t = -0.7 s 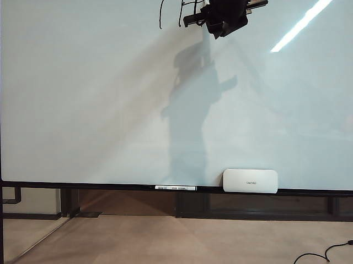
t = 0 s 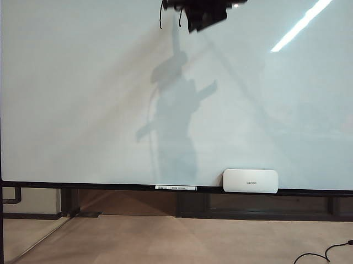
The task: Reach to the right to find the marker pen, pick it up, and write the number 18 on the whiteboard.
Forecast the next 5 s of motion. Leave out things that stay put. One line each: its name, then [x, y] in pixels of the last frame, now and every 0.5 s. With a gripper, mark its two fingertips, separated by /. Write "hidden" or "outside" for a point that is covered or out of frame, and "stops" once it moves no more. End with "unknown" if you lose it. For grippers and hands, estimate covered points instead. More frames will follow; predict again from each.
marker pen: [195, 18] [192, 33] [194, 40] [198, 41] [206, 46] [218, 39] [216, 8] hidden hidden hidden hidden
robot's right gripper: [190, 33]/[195, 32] [187, 51]/[192, 51] [191, 55]/[196, 54] [196, 56]/[201, 55] [207, 62]/[213, 60] [219, 54]/[224, 53] [215, 27]/[221, 25] outside outside stops

